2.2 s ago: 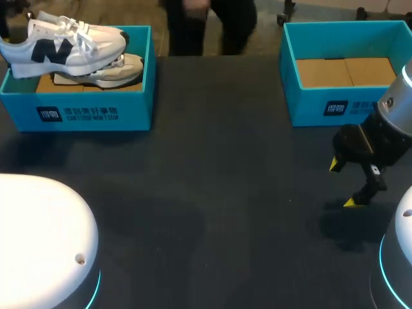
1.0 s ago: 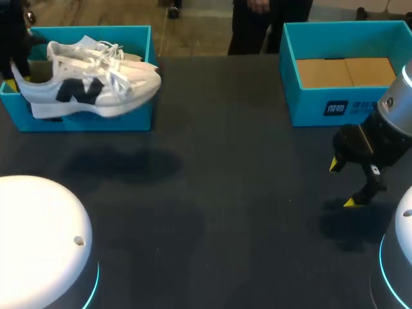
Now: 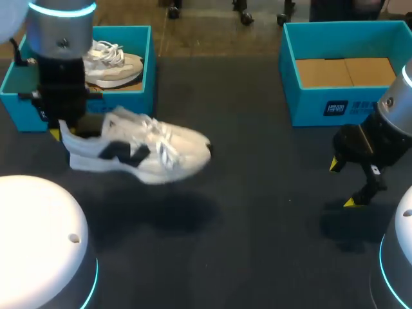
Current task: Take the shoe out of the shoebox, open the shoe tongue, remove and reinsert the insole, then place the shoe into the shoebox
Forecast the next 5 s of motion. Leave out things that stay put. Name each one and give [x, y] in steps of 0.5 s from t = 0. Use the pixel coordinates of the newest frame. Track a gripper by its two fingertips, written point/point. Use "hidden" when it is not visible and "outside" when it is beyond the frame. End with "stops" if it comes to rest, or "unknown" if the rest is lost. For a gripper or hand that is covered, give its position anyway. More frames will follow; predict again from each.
white sneaker with black logo: [139, 148] [149, 169] [160, 180] [178, 203] [199, 220] [213, 222] [222, 220] [228, 220] [231, 218] stops
black insole with white logo: [136, 154] [147, 173] [158, 184] [177, 207] [197, 222] [212, 224] [221, 223] [228, 223] [231, 221] stops
robot's left gripper: [65, 138]/[60, 138] [73, 153]/[68, 153] [88, 165]/[83, 165] [112, 182]/[108, 182] [136, 197]/[132, 197] [153, 195]/[149, 194] [164, 194]/[160, 193] [172, 195]/[168, 195] [180, 196]/[170, 195] [192, 183]/[156, 181] [164, 165]/[122, 168]

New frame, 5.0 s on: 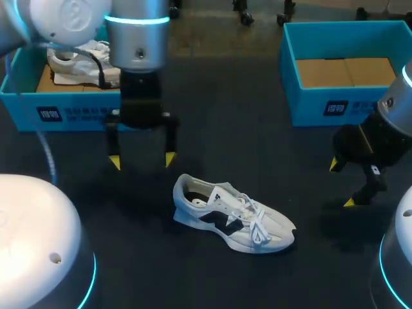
robot's left gripper: [164, 165]/[122, 168] [151, 165]/[110, 176] [137, 160]/[104, 181] [133, 165]/[105, 192] [133, 168]/[111, 196] [133, 169]/[116, 196] [126, 178]/[116, 206] [131, 184]/[127, 213] [151, 184]/[146, 213] [170, 178]/[161, 205] [183, 181]/[169, 205]

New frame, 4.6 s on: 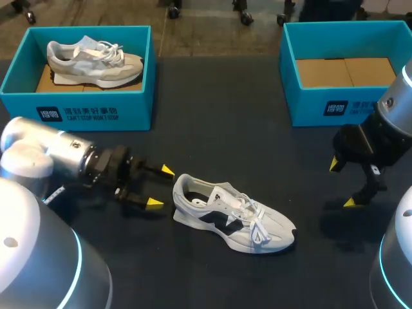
white sneaker with black logo: [232, 217] [232, 217] [232, 217] [232, 217] [232, 217] [232, 214] [232, 210] stops
black insole with white logo: [232, 220] [232, 220] [232, 220] [232, 220] [232, 220] [232, 217] [232, 212] stops
robot's left gripper: [172, 179]/[163, 204] [185, 184]/[170, 208] [192, 186]/[174, 210] [199, 188]/[182, 212] [207, 195]/[190, 218] [205, 195]/[192, 219] [201, 198]/[193, 224] [200, 198]/[196, 223] [203, 196]/[196, 221] stops
robot's right gripper: [347, 205]/[335, 174] [347, 205]/[335, 174] [347, 205]/[335, 174] [347, 205]/[335, 174] [347, 205]/[335, 174] [347, 205]/[335, 174] [347, 205]/[335, 174] [347, 205]/[335, 174] [347, 205]/[335, 174] [347, 202]/[336, 170] [326, 192]/[333, 164]

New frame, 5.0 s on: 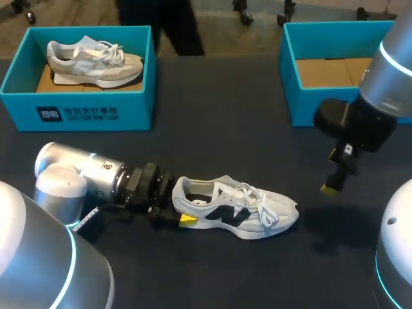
robot's right gripper: [326, 192]/[333, 164] [282, 190]/[308, 172] [256, 178]/[293, 177] [231, 180]/[269, 185] [202, 185]/[240, 185] [206, 194]/[242, 190] [211, 202]/[246, 195] [219, 203]/[254, 194] [235, 192]/[255, 189] [240, 192]/[247, 192] [257, 188]/[258, 188]

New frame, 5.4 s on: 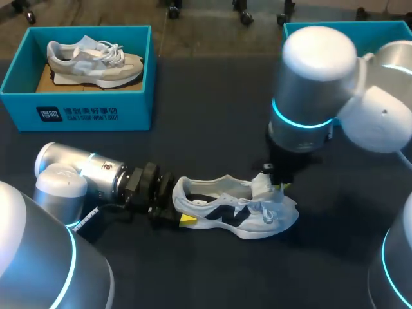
robot's right gripper: [278, 188]/[279, 187] [284, 190]/[285, 190] [279, 193]/[292, 194] [282, 185]/[303, 187] [282, 167]/[294, 164] [256, 159]/[256, 159] [251, 166]/[251, 166] [235, 175]/[235, 175] [219, 184]/[219, 184] [214, 188]/[214, 188] [218, 194]/[218, 194]

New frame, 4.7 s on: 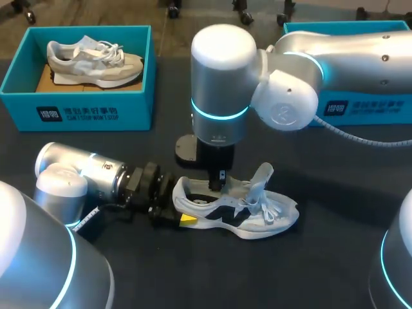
black insole with white logo: [234, 211] [234, 211] [234, 211] [234, 211] [234, 210] [235, 208] [236, 207] [232, 200] [225, 197] stops
robot's right gripper: [215, 190]/[215, 190] [223, 196]/[223, 196] [234, 199]/[235, 194] [236, 207]/[237, 195] [234, 216]/[235, 205] [234, 213]/[234, 212] [239, 205]/[239, 205] [240, 195]/[240, 195] [223, 192]/[223, 191] [220, 192]/[218, 181] [214, 192]/[212, 184]

